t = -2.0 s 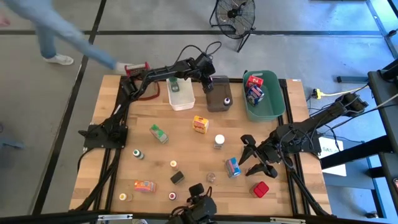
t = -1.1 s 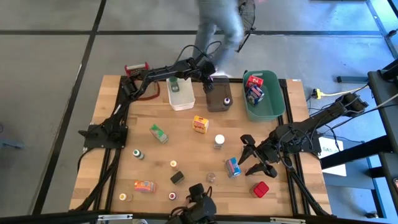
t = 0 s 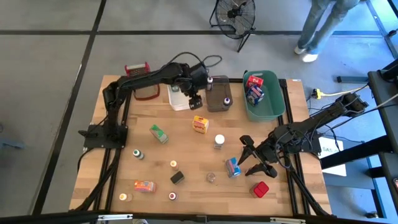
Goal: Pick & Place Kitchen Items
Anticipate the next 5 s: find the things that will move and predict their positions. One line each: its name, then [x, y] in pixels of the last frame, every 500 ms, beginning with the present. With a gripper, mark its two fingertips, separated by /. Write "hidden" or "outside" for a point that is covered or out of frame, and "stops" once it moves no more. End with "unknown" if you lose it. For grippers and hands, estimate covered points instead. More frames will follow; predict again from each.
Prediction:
robot's left gripper: [196, 94]/[199, 102] [180, 113]/[181, 121] [177, 124]/[177, 133] [178, 119]/[177, 132] [179, 117]/[177, 131] [188, 116]/[185, 129] [197, 110]/[194, 122] [198, 114]/[195, 126] [198, 115]/[196, 127] [200, 117]/[197, 129] [199, 118]/[196, 130]

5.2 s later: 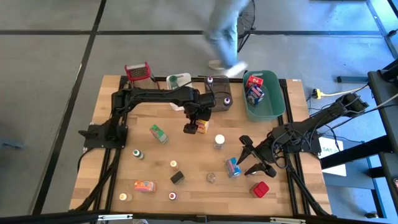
yellow carton: [200, 124] [200, 126] [198, 129] [201, 125] [206, 124] [208, 125] stops
robot's left gripper: [198, 119]/[196, 129] [197, 122]/[195, 127] [194, 125]/[193, 130] [198, 122]/[197, 127] [203, 123]/[202, 129] [203, 125]/[202, 131] [205, 126]/[205, 132] [205, 126]/[205, 132] [205, 126]/[205, 131] [205, 122]/[205, 131] [206, 119]/[205, 130]
robot's right gripper: [244, 175]/[237, 165] [244, 175]/[237, 165] [234, 163]/[229, 151] [227, 148]/[227, 133] [215, 140]/[217, 125] [210, 133]/[214, 119] [210, 133]/[212, 119] [210, 133]/[211, 122] stops

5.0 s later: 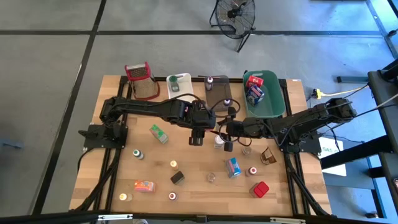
yellow carton: [210, 126] [210, 126] [210, 126] [232, 115] [254, 102] [267, 97] [266, 97] [262, 98] [260, 98] [259, 97] [257, 96]
robot's left gripper: [206, 119]/[205, 130] [205, 115]/[205, 126] [188, 111]/[188, 122] [180, 116]/[179, 127] [182, 126]/[181, 137] [185, 139]/[181, 149] stops
robot's right gripper: [211, 132]/[211, 125] [211, 131]/[212, 125] [213, 131]/[214, 125] [233, 122]/[235, 116] [257, 105]/[261, 101] [266, 100]/[270, 96] [266, 99]/[269, 95] [261, 99]/[265, 96] [259, 99]/[264, 97] [258, 98]/[263, 96] [255, 98]/[259, 95]

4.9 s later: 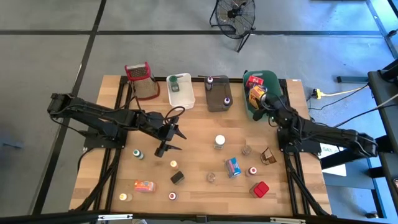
robot's left gripper: [186, 140]/[182, 150] [186, 140]/[182, 149] [187, 140]/[182, 150] [192, 143]/[188, 152] [192, 143]/[188, 153] [192, 143]/[188, 153] [192, 143]/[188, 153] [192, 143]/[188, 153] [192, 143]/[188, 153] [192, 143]/[188, 153] [191, 147]/[186, 156]

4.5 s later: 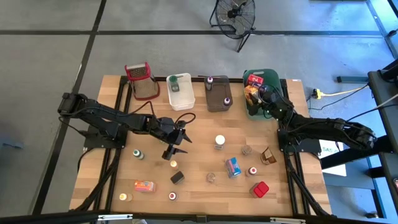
yellow carton: [252, 95] [254, 97] [256, 98] [256, 99] stops
robot's left gripper: [192, 143]/[188, 153] [191, 147]/[186, 156] [191, 147]/[186, 156] [191, 146]/[186, 156] [191, 145]/[189, 154] [191, 145]/[189, 154] [193, 144]/[190, 153] [195, 145]/[191, 155] [178, 154]/[174, 165] [174, 155]/[170, 166] [176, 158]/[171, 167]
robot's right gripper: [249, 94]/[255, 90] [249, 94]/[257, 89] [249, 92]/[257, 86] [250, 88]/[259, 82] [252, 100]/[258, 89] [262, 136]/[259, 121] [264, 159]/[256, 148] [256, 159]/[249, 147] stops

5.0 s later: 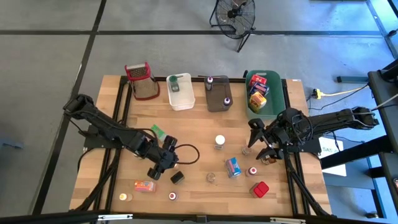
small bottle with cream cap: [174, 166] hidden hidden hidden hidden hidden hidden [211, 103] [212, 98] [214, 92] [213, 89]
robot's left gripper: [176, 158]/[171, 167] [176, 159]/[171, 168] [176, 161]/[171, 170] [178, 162]/[173, 171] [177, 163]/[174, 169] [177, 161]/[173, 167] [187, 138]/[184, 144] [206, 101]/[204, 108] [214, 93]/[213, 99] [215, 87]/[214, 93] [214, 85]/[214, 90]
robot's right gripper: [256, 159]/[248, 147] [256, 159]/[248, 147] [256, 159]/[248, 147] [254, 158]/[247, 146] [251, 157]/[244, 146] [255, 159]/[248, 148] [267, 170]/[259, 160] [267, 170]/[258, 161] [265, 171]/[257, 161] stops

